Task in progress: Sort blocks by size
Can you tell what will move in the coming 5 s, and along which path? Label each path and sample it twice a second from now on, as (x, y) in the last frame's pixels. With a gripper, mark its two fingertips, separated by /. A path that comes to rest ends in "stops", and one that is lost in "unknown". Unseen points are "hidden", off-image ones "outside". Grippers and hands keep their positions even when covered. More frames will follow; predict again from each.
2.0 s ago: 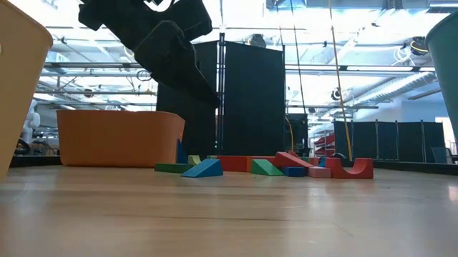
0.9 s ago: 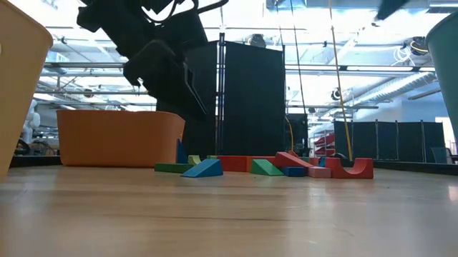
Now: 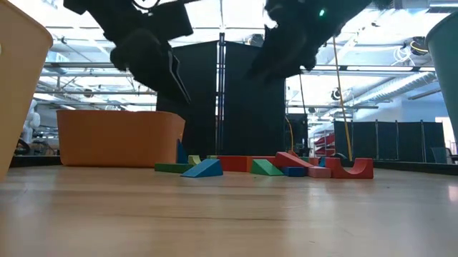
dark green flat block: (174, 168) (174, 168) (174, 168) (174, 168) (174, 168) (174, 168) (179, 167) (197, 138) (237, 100) (289, 64) (378, 38)
blue wedge block: (205, 169) (205, 169) (205, 169) (205, 169) (205, 169) (207, 169) (213, 169) (223, 169) stops
robot's left gripper: (190, 102)/(187, 103) (165, 96)/(163, 97) (157, 100)/(155, 105) (156, 106)/(155, 111) (157, 106)/(158, 111) (157, 106)/(157, 111) (157, 107)/(157, 111) (158, 106)/(159, 109) (157, 100)/(158, 101) (160, 88)/(161, 86) (161, 87)/(162, 86)
robot's right gripper: (248, 77)/(263, 83) (201, 124)/(220, 124) (171, 152)/(195, 149) (175, 160)/(202, 158) (172, 171)/(199, 168) (181, 169)/(194, 168) (191, 166)/(197, 165) (213, 139)/(218, 138) (255, 95)/(259, 94) (304, 61)/(306, 62) (411, 24)/(404, 31)

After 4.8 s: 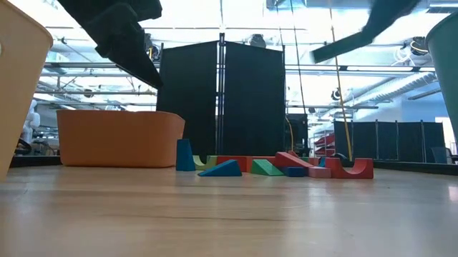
dark green flat block: (341, 46) (434, 25) hidden hidden hidden hidden hidden hidden hidden hidden hidden
robot's left gripper: (161, 87)/(162, 86) (163, 86)/(164, 84) (164, 85)/(165, 83) (170, 79)/(174, 77) (175, 94)/(181, 95) (209, 105)/(212, 106) (200, 121)/(202, 121) (189, 129)/(186, 131) (192, 125)/(192, 128) (193, 125)/(193, 127) (219, 128)/(217, 130)
robot's right gripper: (360, 41)/(359, 44) outside outside outside outside outside (406, 10)/(393, 17) (345, 40)/(345, 38) (306, 70)/(312, 65) (272, 83)/(276, 83) (262, 81)/(266, 81)

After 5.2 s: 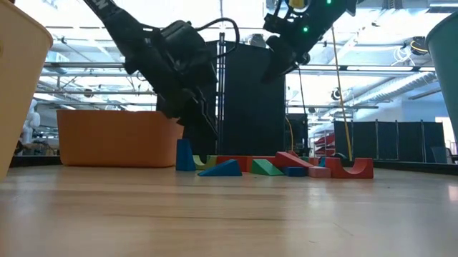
yellow arch block: (205, 163) (205, 163) (204, 163) (205, 158) (210, 146) (216, 134) (208, 118) (186, 101) hidden hidden hidden
robot's left gripper: (217, 137)/(216, 139) (219, 136)/(220, 138) (207, 156)/(206, 160) (197, 162)/(194, 165) (197, 162)/(195, 164) (205, 148)/(205, 149) (204, 108)/(205, 109) (170, 102)/(171, 103) (147, 117)/(149, 118) (142, 126)/(145, 128) (144, 125)/(147, 127)
robot's right gripper: (262, 83)/(266, 82) (263, 94)/(266, 94) (264, 98)/(267, 98) (264, 98)/(267, 98) (264, 98)/(267, 98) (264, 98)/(267, 99) (263, 101)/(265, 102) (264, 102)/(266, 103) (268, 110)/(270, 111) (262, 128)/(265, 129) (280, 142)/(283, 143)

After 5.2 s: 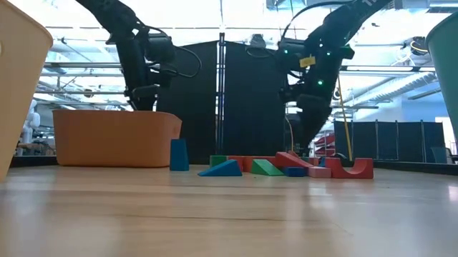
blue arch block: (323, 163) hidden hidden hidden hidden (286, 137) (256, 107) (239, 83) (228, 69) (223, 74) (215, 59)
robot's left gripper: (146, 125)/(149, 127) (146, 124)/(150, 127) (148, 124)/(152, 126) (150, 123)/(154, 125) (150, 123)/(154, 125) (155, 110)/(159, 112) (183, 89)/(186, 90) (202, 85)/(204, 82) (217, 80)/(218, 74) (221, 75)/(222, 68) (223, 67)/(219, 57)
robot's right gripper: (303, 148)/(304, 148) (323, 151)/(327, 149) (325, 157)/(332, 156) (323, 166)/(328, 165) (317, 161)/(319, 161) (297, 137)/(299, 137) (261, 107)/(263, 107) (243, 84)/(244, 84) (235, 69)/(236, 69) (229, 73)/(230, 72) (221, 53)/(221, 51)

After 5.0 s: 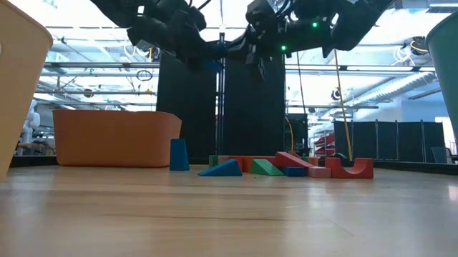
blue arch block: (215, 59) (215, 56) (203, 78) (188, 96) (170, 109) hidden hidden hidden hidden hidden hidden
robot's left gripper: (223, 67)/(219, 57) (222, 63)/(219, 56) (215, 79)/(214, 76) (188, 104)/(189, 102) (168, 120)/(169, 119) (158, 131)/(160, 129) (154, 132)/(156, 131) (150, 134)/(154, 133) stops
robot's right gripper: (221, 53)/(221, 51) (219, 48)/(219, 46) (229, 54)/(231, 50) (244, 70)/(249, 65) (250, 91)/(255, 88) (259, 116)/(264, 114) (284, 130)/(289, 128) (302, 139)/(307, 138) (305, 152)/(311, 150) (307, 148)/(315, 146) (313, 141)/(318, 139)

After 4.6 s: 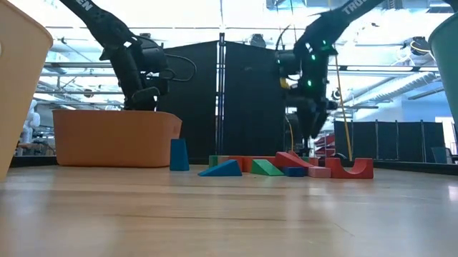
small tan wooden block: hidden hidden hidden hidden hidden hidden hidden hidden hidden (234, 105) (210, 87)
teal plastic bin: (447, 71) (442, 79) stops
robot's left gripper: (150, 134)/(154, 133) (150, 134)/(154, 133) (150, 134)/(154, 133) (150, 134)/(154, 133) (147, 135)/(150, 134) (149, 134)/(152, 133) (149, 134)/(153, 133) (151, 133)/(154, 132) (157, 126)/(161, 125) (175, 94)/(178, 92) (192, 80)/(192, 76)
robot's right gripper: (306, 141)/(313, 140) (311, 140)/(316, 137) (284, 122)/(293, 123) (277, 138)/(287, 135) (288, 155)/(300, 150) (286, 157)/(302, 155) (283, 161)/(299, 159) (287, 162)/(293, 162) (276, 146)/(282, 145) (236, 106)/(242, 109) (207, 74)/(211, 78)

